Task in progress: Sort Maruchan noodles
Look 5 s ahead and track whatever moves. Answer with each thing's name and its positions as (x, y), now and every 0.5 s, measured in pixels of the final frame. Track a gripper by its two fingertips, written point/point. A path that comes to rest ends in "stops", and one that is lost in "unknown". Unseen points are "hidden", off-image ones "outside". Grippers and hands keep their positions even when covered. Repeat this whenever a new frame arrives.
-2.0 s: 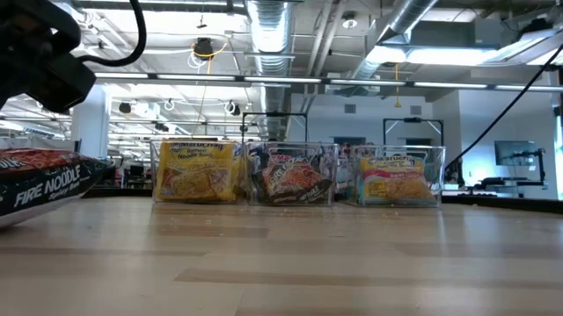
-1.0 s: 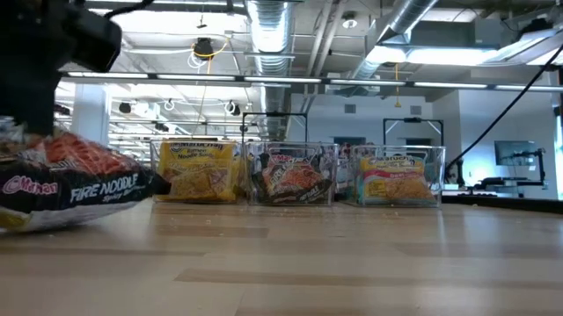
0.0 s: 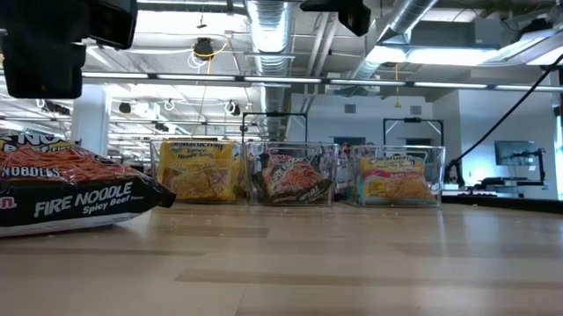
black Fire Noodle packet: (65, 184) (65, 184) (69, 190) (104, 159) (139, 129) (174, 98) (230, 70) (255, 57) (267, 48) (258, 57) (244, 67)
robot's left gripper: (64, 87)/(64, 87) (35, 118)/(39, 96) (28, 180)/(42, 149) outside (60, 159)/(60, 159) (161, 86)/(161, 86) (216, 63)/(216, 63) (242, 50)/(242, 50) (253, 43)/(253, 43) (257, 38)/(257, 38) (250, 51)/(250, 51)
robot's right gripper: outside/(304, 11) outside/(306, 5) outside/(310, 9) outside/(310, 9) outside/(310, 14) outside/(326, 25) outside/(323, 30) (301, 14)/(319, 46) (296, 11)/(313, 42) (273, 34)/(291, 63) (266, 52)/(269, 56)

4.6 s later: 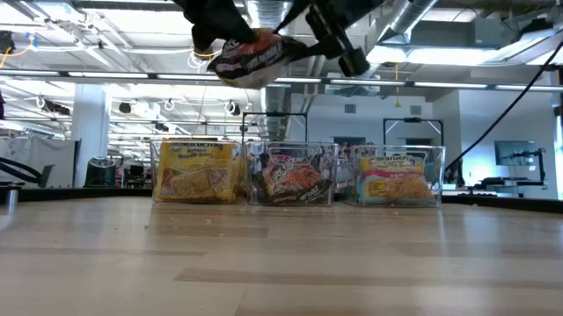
black Fire Noodle packet: (255, 60) (241, 68) (252, 80) (280, 106) (286, 109) (282, 110) (277, 130) (283, 154) (285, 160) (285, 161) (288, 164)
robot's left gripper: (256, 40)/(256, 40) (249, 51)/(249, 50) (248, 50)/(251, 38) (239, 24)/(242, 11) (238, 34)/(243, 23) (237, 35)/(242, 25) (237, 36)/(242, 25) (236, 37)/(241, 26) stops
robot's right gripper: (269, 36)/(285, 63) (266, 51)/(268, 54) (274, 58)/(276, 61) (291, 79)/(292, 81) (300, 95)/(301, 96) (299, 102)/(299, 103) (292, 122)/(292, 122) (296, 135)/(297, 138) (310, 134)/(314, 141) (279, 88)/(286, 100) (279, 127)/(287, 136)

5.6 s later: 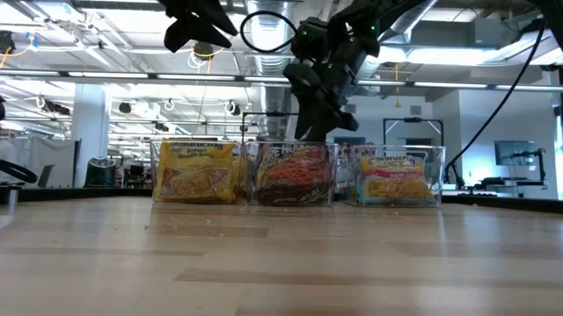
robot's left gripper: (231, 44)/(236, 34) (224, 42)/(228, 31) (186, 24)/(186, 7) (105, 0)/outside outside outside outside outside outside outside outside
robot's right gripper: (296, 137)/(306, 145) (291, 102)/(299, 113) (292, 48)/(299, 64) (289, 23)/(297, 43) (296, 12)/(302, 35) (309, 8)/(314, 32) outside/(318, 24) outside/(321, 19) outside/(323, 19) outside/(323, 20) outside

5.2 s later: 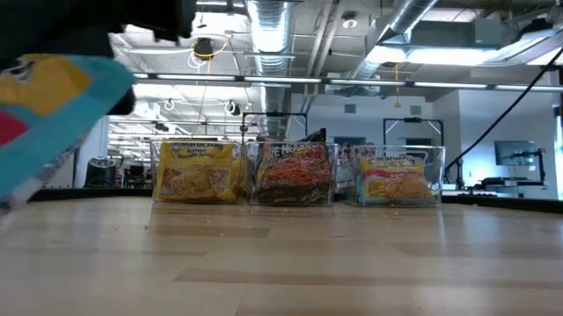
blue and yellow beef ramen packet: (26, 127) (72, 213) (70, 200) (146, 202) (225, 205) (244, 204) (244, 204) (244, 204) (244, 204) (249, 200) (263, 190)
robot's left gripper: outside (89, 79)/(89, 79) outside (65, 167)/(65, 167) (235, 117)/(235, 117) outside outside outside outside outside outside
robot's right gripper: outside outside outside outside outside outside (314, 1)/(314, 45) (271, 82)/(278, 111) (263, 141)/(269, 159) (269, 196)/(275, 208) (287, 207)/(288, 211)

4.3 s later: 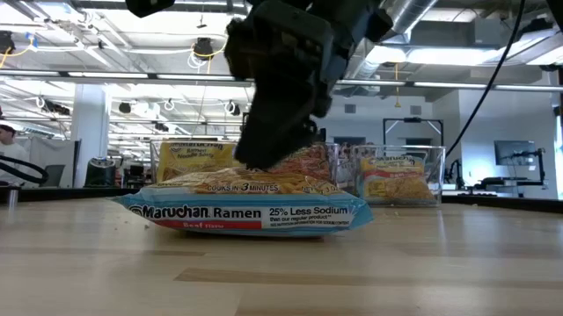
blue and yellow beef ramen packet: (244, 204) (257, 194) (282, 176) (348, 125) (379, 95) (389, 108) (392, 137) (394, 153) (399, 162) (400, 163) (400, 170)
robot's left gripper: outside outside outside outside (214, 3)/(214, 3) (224, 26)/(224, 26) (226, 37)/(226, 37) (226, 37)/(226, 37) (227, 39)/(227, 39) (226, 45)/(226, 45) (226, 45)/(226, 45)
robot's right gripper: (256, 165)/(264, 179) (280, 208)/(286, 217) (302, 194)/(302, 195) (347, 107)/(347, 107) (381, 80)/(381, 80) (398, 105)/(398, 105) (393, 125)/(393, 125) (393, 138)/(393, 137) (403, 143)/(403, 141) (395, 123)/(398, 125) (406, 157)/(408, 157)

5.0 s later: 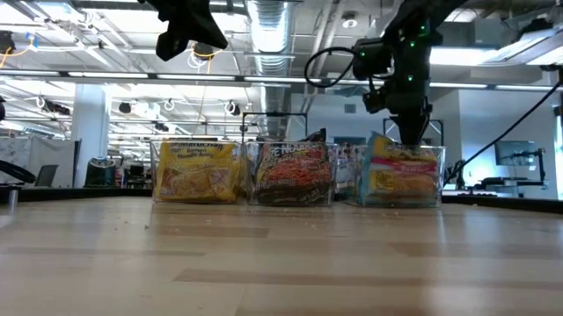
robot's left gripper: (226, 45)/(226, 45) (223, 37)/(223, 37) (187, 4)/(187, 4) outside (137, 46)/(137, 46) (141, 94)/(141, 94) (147, 98)/(147, 98) stops
robot's right gripper: (406, 157)/(408, 157) (396, 124)/(399, 126) (370, 65)/(373, 73) outside outside outside outside (455, 8)/(445, 25) (453, 39)/(444, 54) (444, 87)/(438, 100) (443, 94)/(437, 107)

